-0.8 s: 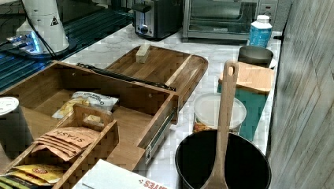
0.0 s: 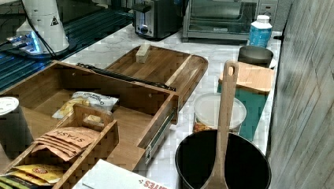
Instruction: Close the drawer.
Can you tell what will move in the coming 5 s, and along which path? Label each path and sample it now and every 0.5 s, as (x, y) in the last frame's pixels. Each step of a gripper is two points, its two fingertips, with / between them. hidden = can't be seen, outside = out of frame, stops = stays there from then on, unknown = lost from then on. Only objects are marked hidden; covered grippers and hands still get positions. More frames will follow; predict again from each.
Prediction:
wooden drawer with black handle: (95, 110) (95, 110) (95, 110) (95, 110) (95, 110) (94, 111) (89, 117) (76, 130) (58, 147) (43, 163) (41, 164)
black robot gripper: outside outside (153, 60)/(155, 58) (151, 64)/(153, 63) (148, 72)/(150, 71) (144, 80)/(146, 79) (134, 87)/(136, 85) (122, 99)/(124, 97) (109, 115)/(111, 113) (94, 124)/(96, 122) (93, 124)/(95, 122)

